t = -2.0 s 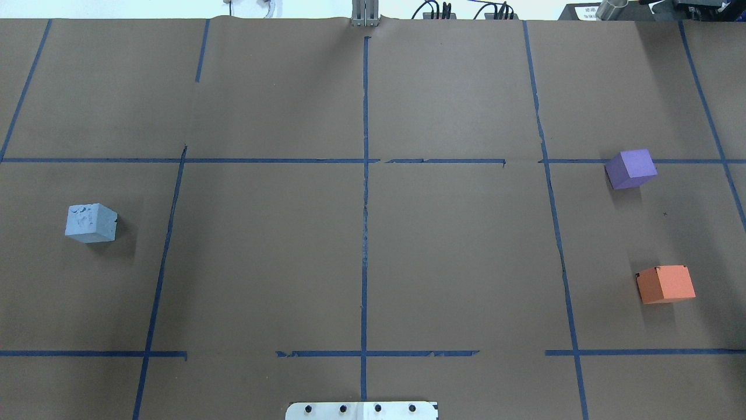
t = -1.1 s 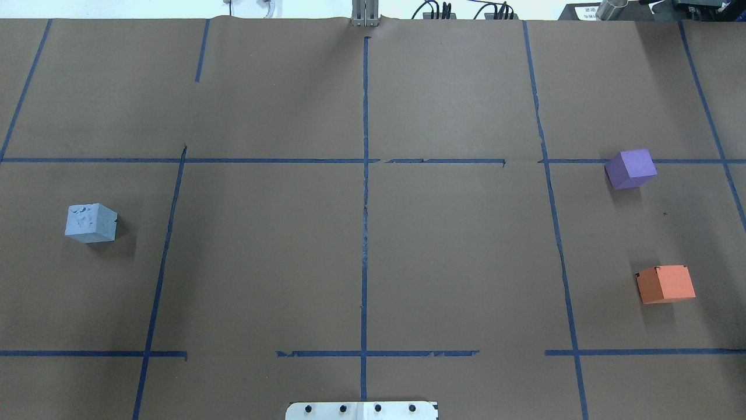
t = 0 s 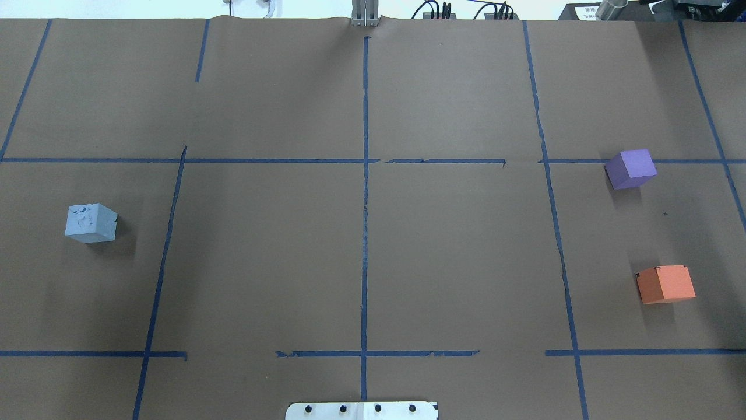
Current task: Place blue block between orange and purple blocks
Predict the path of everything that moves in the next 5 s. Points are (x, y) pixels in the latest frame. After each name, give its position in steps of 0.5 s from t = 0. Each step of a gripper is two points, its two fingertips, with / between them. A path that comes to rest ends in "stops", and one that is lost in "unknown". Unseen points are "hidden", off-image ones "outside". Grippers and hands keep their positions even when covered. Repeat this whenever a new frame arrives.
light blue block: (91, 223) (91, 223) (91, 223) (140, 213) (209, 200) (278, 203) (365, 218) (370, 216) stops
robot's left gripper: outside (24, 224)/(70, 222) (57, 221)/(102, 218) (74, 226)/(116, 224) (166, 199)/(193, 198) (309, 212)/(336, 214) (351, 220)/(377, 223) (356, 218)/(382, 220) (345, 201)/(387, 204) (286, 194)/(331, 196) (198, 205)/(244, 213)
robot's right gripper: outside outside outside outside outside outside outside outside outside (620, 185)/(659, 183) (450, 196)/(494, 201)

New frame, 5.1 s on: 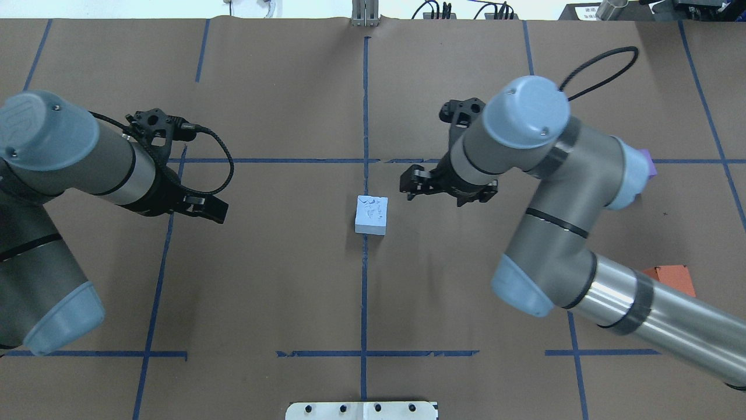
light blue block: (371, 216) (371, 216) (371, 216) (381, 208) (419, 199) (519, 199) (617, 206) (653, 215) (652, 217) (646, 214) (642, 214)
robot's left gripper: (178, 208)/(224, 217) (136, 220)/(184, 227) (130, 221)/(178, 227) (130, 221)/(178, 227) (130, 221)/(178, 227) (130, 221)/(179, 225) stops
robot's right gripper: (415, 197)/(460, 203) (353, 195)/(398, 199) (350, 216)/(392, 216) (355, 220)/(390, 219) (397, 199)/(424, 199) (515, 196)/(543, 195) (612, 204)/(641, 201) (635, 220)/(664, 217) (633, 220)/(661, 219) (625, 216)/(652, 214) (623, 215)/(651, 213)

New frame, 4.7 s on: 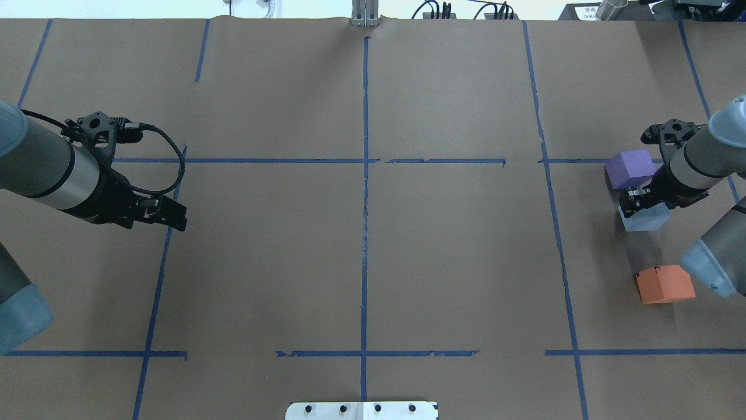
robot's left gripper: (135, 222)/(184, 225) (135, 222)/(184, 225) (135, 223)/(184, 225) (125, 225)/(174, 228) (40, 196)/(87, 212) outside outside outside outside outside outside
robot's right gripper: (623, 215)/(651, 213) (623, 216)/(650, 214) (615, 215)/(659, 211) (659, 192)/(707, 191) outside outside outside outside outside outside outside

